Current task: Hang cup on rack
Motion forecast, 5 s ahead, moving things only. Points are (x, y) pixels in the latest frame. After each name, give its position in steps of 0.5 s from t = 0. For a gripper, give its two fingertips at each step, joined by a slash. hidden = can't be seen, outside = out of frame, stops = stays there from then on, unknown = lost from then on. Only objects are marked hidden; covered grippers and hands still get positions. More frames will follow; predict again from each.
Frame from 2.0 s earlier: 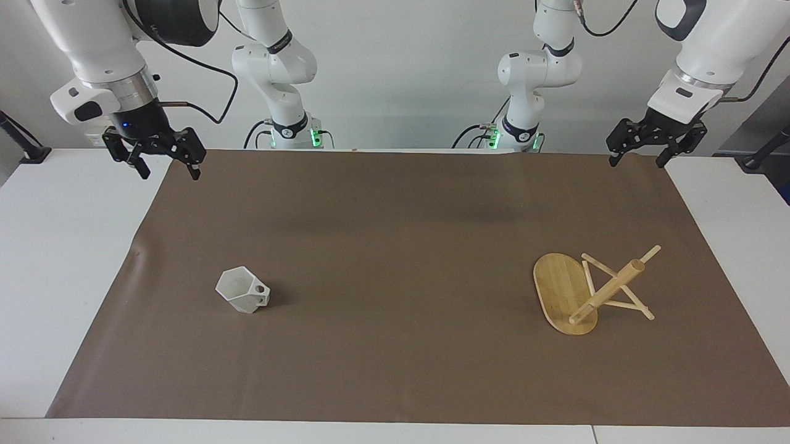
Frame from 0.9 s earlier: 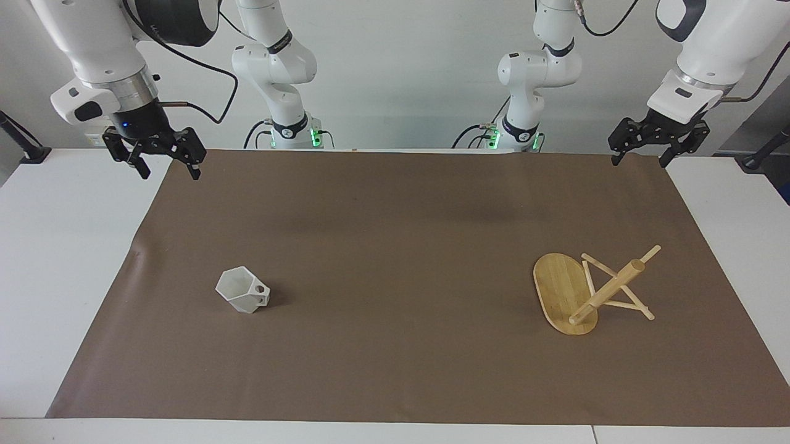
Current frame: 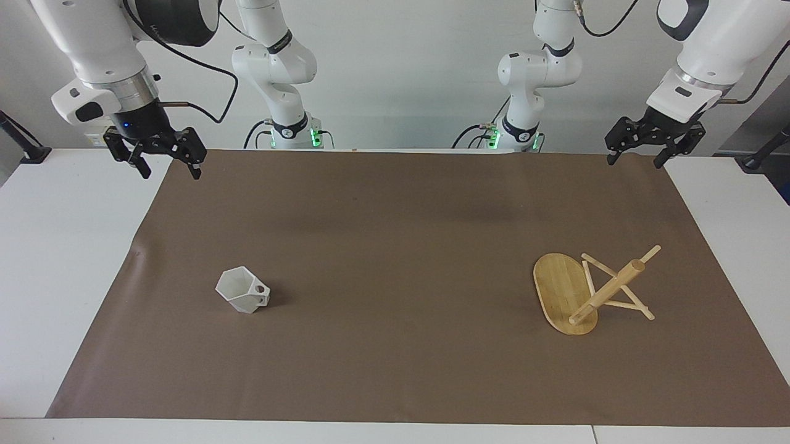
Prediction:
robot's right gripper: (148, 172)/(195, 173) (148, 171)/(195, 173) (149, 171)/(195, 173) (148, 171)/(195, 172) (148, 171)/(195, 172) (148, 171)/(195, 172) (148, 171)/(195, 172) (169, 199)/(212, 197) (179, 253)/(219, 252) (182, 275)/(221, 275) (186, 287)/(224, 286)

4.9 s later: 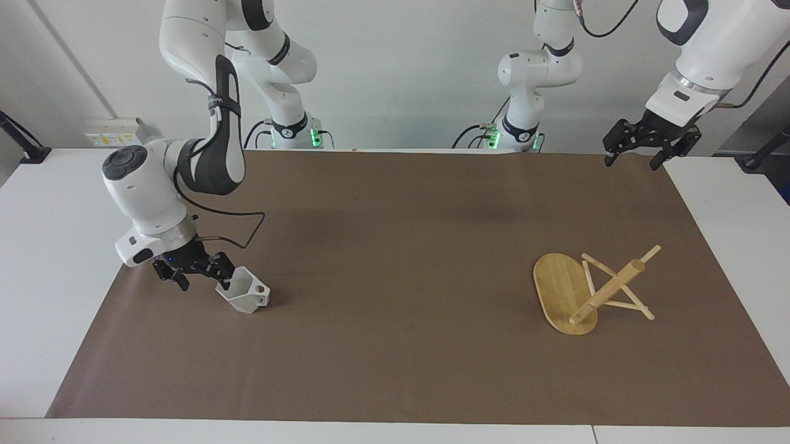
white hexagonal cup: (243, 290) (243, 290) (243, 290) (243, 290) (245, 291) (257, 286) (304, 270) (410, 232) (500, 167) (535, 140) (537, 138)
robot's left gripper: (610, 163)/(653, 166) (610, 163)/(653, 166) (610, 163)/(653, 166) (610, 163)/(652, 166) (609, 163)/(651, 166) (607, 162)/(649, 165) (602, 163)/(642, 163) (586, 152)/(616, 145) (573, 157)/(580, 137) (595, 169)/(576, 142) (596, 173)/(572, 144)
robot's right gripper: (185, 286)/(223, 285) (189, 289)/(227, 289) (196, 289)/(231, 288) (213, 291)/(229, 290) (218, 291)/(224, 291) (221, 291)/(224, 291) (261, 274)/(264, 274) (374, 240)/(378, 239) (475, 177)/(478, 175) (506, 149)/(509, 146) (506, 150)/(509, 147)

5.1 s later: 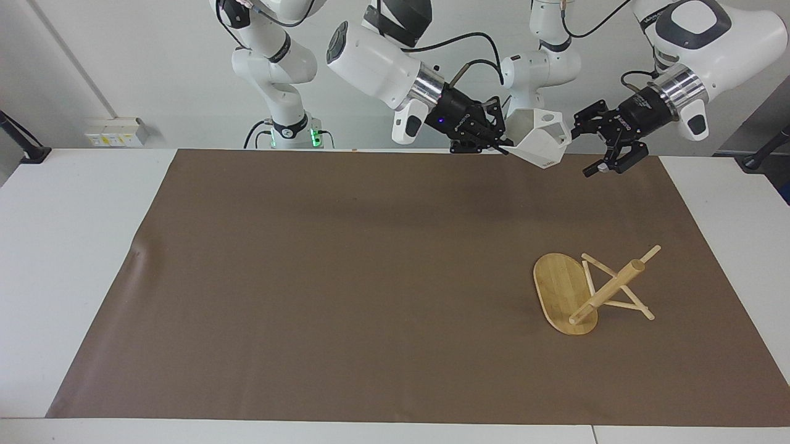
white hexagonal cup: (537, 138) (536, 139) (536, 141) (536, 141) (536, 141) (536, 141) (530, 153) (529, 186) (520, 219) (522, 239) (541, 248)
robot's left gripper: (586, 172)/(563, 143) (563, 168)/(544, 139) (551, 166)/(534, 137) (549, 169)/(532, 141) (545, 168)/(532, 145) (545, 168)/(532, 146) (544, 179)/(531, 156) (549, 205)/(530, 182) (538, 231)/(516, 209) (542, 248)/(517, 228) (556, 253)/(529, 235)
robot's right gripper: (507, 150)/(510, 147) (506, 151)/(509, 149) (505, 153)/(508, 150) (505, 153)/(508, 151) (504, 153)/(508, 150) (490, 163)/(512, 145) (441, 181)/(475, 158) (295, 210)/(335, 205) (172, 211)/(217, 208) (167, 201)/(210, 200) (158, 197)/(202, 198)

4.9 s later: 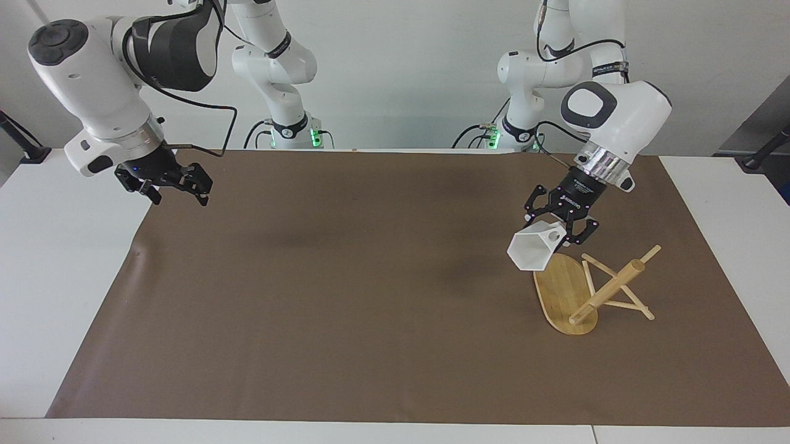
white hexagonal cup: (536, 245) (553, 253) (559, 258) (564, 262) (571, 265) (579, 268) (583, 270) (587, 272) (588, 281) stops
robot's left gripper: (553, 251)/(526, 233) (566, 256)/(538, 240) (571, 260)/(542, 245) (572, 265)/(543, 250) (580, 266)/(551, 252) (587, 269)/(557, 256) (590, 270)/(561, 259) (592, 272)/(562, 260) (608, 271)/(569, 257) (615, 269)/(576, 254) (631, 242)/(591, 225)
robot's right gripper: (159, 198)/(202, 200) (158, 195)/(202, 197) (160, 191)/(205, 193) (161, 190)/(205, 191) (160, 188)/(204, 189) (151, 187)/(198, 189) (146, 189)/(193, 191) (145, 188)/(193, 190) (145, 182)/(192, 184) (149, 179)/(196, 181) (168, 168)/(213, 168)

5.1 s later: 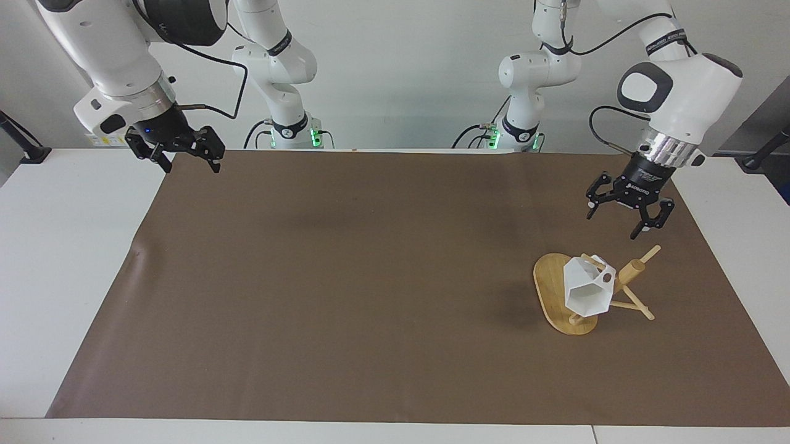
robot's left gripper: (633, 236)/(592, 218) (645, 207)/(606, 183) (642, 193)/(617, 166) (636, 184)/(638, 163) (618, 169)/(648, 158) (600, 162)/(639, 161) (612, 166)/(653, 164) (613, 171)/(654, 169) (614, 165)/(655, 164) (609, 158)/(651, 159) (614, 156)/(657, 157)

